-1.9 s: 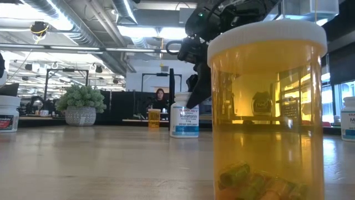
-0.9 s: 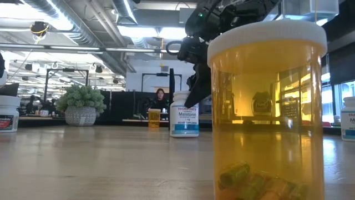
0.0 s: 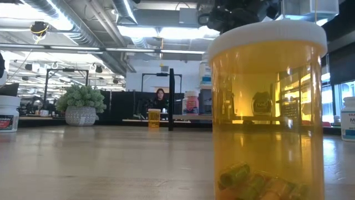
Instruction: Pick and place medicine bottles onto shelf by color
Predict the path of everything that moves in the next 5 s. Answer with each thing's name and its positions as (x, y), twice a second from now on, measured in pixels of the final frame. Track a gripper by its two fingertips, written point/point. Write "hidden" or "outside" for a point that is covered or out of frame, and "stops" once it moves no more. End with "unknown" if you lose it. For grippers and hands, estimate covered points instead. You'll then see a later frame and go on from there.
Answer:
white melatonin bottle: (212, 70) (226, 68) (241, 77) (250, 81) (257, 84) (261, 94) (264, 101) (265, 103) stops
robot's left gripper: (140, 2)/(140, 2) (140, 2)/(140, 2) (140, 2)/(140, 2) (140, 2)/(140, 2) outside stops
robot's right gripper: (212, 64)/(210, 69) (219, 73)/(217, 76) (237, 83)/(236, 86) (246, 75)/(245, 79) (257, 78)/(258, 79) (263, 83)/(264, 84) (266, 90)/(266, 90) (263, 89)/(265, 89) (264, 96)/(265, 96) stops

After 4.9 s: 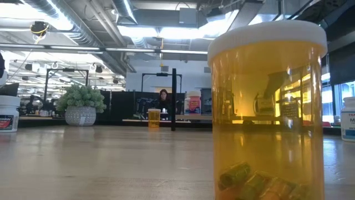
robot's left gripper: outside outside outside outside outside outside outside outside outside outside (140, 6)/(140, 6)
robot's right gripper: (265, 98)/(266, 98) (264, 98)/(266, 97) (260, 87)/(262, 87) (253, 69)/(254, 73) (255, 76)/(256, 76) (258, 92)/(258, 92) (263, 101)/(263, 101) (265, 105)/(265, 105) (266, 104)/(266, 104) (257, 94)/(257, 94) (237, 38)/(237, 38)

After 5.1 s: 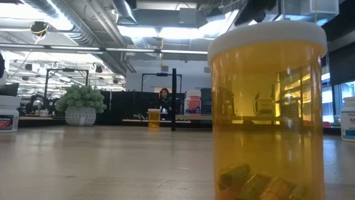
robot's left gripper: (136, 7)/(136, 7) (114, 2)/(114, 2) outside outside outside outside (30, 1)/(30, 1) (7, 19)/(7, 19) (12, 36)/(12, 36) (25, 36)/(25, 36) outside
robot's right gripper: (235, 26)/(235, 26) outside outside outside outside outside outside outside/(216, 2) outside outside outside

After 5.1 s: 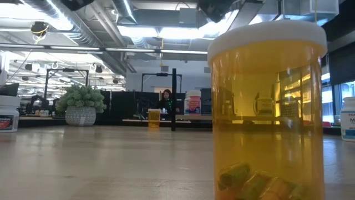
robot's left gripper: outside (63, 6)/(63, 6) stops
robot's right gripper: outside outside outside outside outside/(217, 21) outside outside outside outside outside/(213, 48) outside/(221, 95)

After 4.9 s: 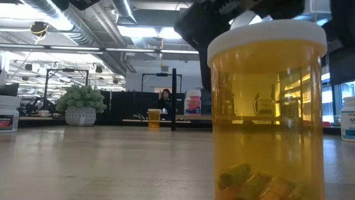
amber pill bottle with white cap: (268, 118) (268, 118) (265, 118) (248, 120) (229, 121) (208, 111) (185, 61) (191, 20) (212, 28) (219, 49) (224, 68)
robot's left gripper: (64, 6)/(64, 6) (64, 6)/(64, 6) (64, 6)/(64, 6) (64, 6)/(64, 6) (64, 6)/(64, 6) (64, 6)/(64, 6) (64, 6)/(64, 6) (65, 7)/(65, 7) (99, 13)/(99, 13) (139, 15)/(139, 15) (151, 29)/(151, 29)
robot's right gripper: (349, 38)/(217, 88) outside/(223, 120) outside/(210, 116) (304, 87)/(204, 110) (260, 91)/(204, 107) (226, 84)/(194, 104) (188, 30)/(180, 62) outside/(192, 24) (206, 23)/(218, 34) (213, 52)/(223, 57) (218, 67)/(227, 70)

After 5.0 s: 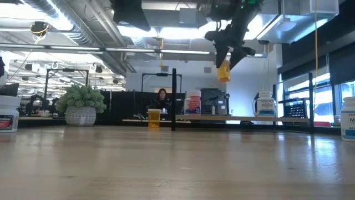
amber pill bottle with white cap: (224, 69) (221, 88) (220, 100) (219, 104) (218, 104) (217, 106) stops
robot's left gripper: (150, 30)/(151, 30) (148, 37)/(148, 37) (145, 41)/(145, 41) (145, 41)/(145, 41) (145, 41)/(145, 41) (145, 41)/(145, 41) (145, 41)/(145, 41) (145, 41)/(145, 41) (145, 41)/(145, 41) (140, 45)/(140, 45) (121, 56)/(121, 56)
robot's right gripper: (218, 68)/(227, 71) (213, 86)/(222, 88) (213, 100)/(222, 101) (212, 101)/(221, 102) (211, 101)/(221, 102) (211, 101)/(221, 102) (211, 101)/(221, 102) (210, 101)/(220, 102) (210, 88)/(219, 90) (207, 64)/(211, 68) (209, 38)/(209, 48)

